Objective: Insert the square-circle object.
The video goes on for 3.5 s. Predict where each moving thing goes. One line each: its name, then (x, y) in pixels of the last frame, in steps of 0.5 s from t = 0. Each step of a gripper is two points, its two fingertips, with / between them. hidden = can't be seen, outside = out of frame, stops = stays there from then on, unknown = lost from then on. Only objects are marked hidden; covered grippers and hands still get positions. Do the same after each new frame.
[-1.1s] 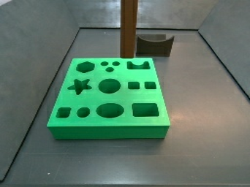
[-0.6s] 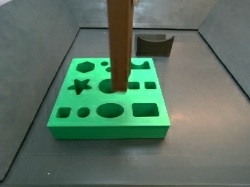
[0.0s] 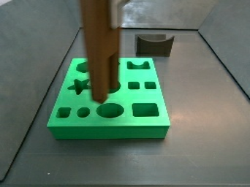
brown square-circle peg: (102, 42) (69, 57) (69, 62) (70, 68) (66, 73) (63, 81) (62, 90) (61, 99)
green shape-hole board: (110, 96) (110, 96) (110, 96) (110, 96) (110, 96) (109, 97) (108, 98) (107, 100)
robot gripper: (116, 27)/(94, 21) (81, 46)/(65, 38) (76, 55)/(66, 44) (71, 63)/(67, 51) (63, 70)/(64, 57) (59, 79)/(62, 65) (58, 89)/(61, 75) (56, 100)/(60, 85)

